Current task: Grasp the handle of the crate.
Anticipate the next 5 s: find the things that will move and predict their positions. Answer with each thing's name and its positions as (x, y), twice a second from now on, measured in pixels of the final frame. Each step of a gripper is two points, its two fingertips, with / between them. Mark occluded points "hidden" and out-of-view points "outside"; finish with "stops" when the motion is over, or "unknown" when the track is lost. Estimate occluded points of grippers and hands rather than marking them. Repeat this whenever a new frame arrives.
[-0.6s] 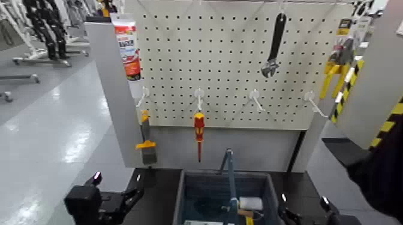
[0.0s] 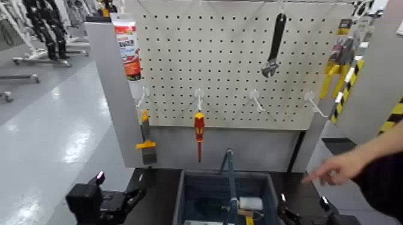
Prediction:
robot's left gripper: (105, 173)/(144, 174) (132, 158)/(164, 161) (158, 152)/(183, 151) (182, 157)/(200, 148) (204, 167)/(215, 152) (219, 174)/(227, 155) (227, 178)/(233, 154) (238, 174)/(241, 158) (243, 168)/(244, 167) (245, 171)/(245, 170) (246, 174)/(246, 173)

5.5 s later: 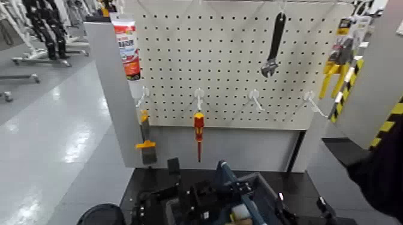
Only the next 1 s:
grey crate with blue handle: (227, 213) (221, 219) (220, 220)
robot's left gripper: (254, 185)/(254, 184) (251, 194)/(251, 193) (250, 194)/(250, 193)

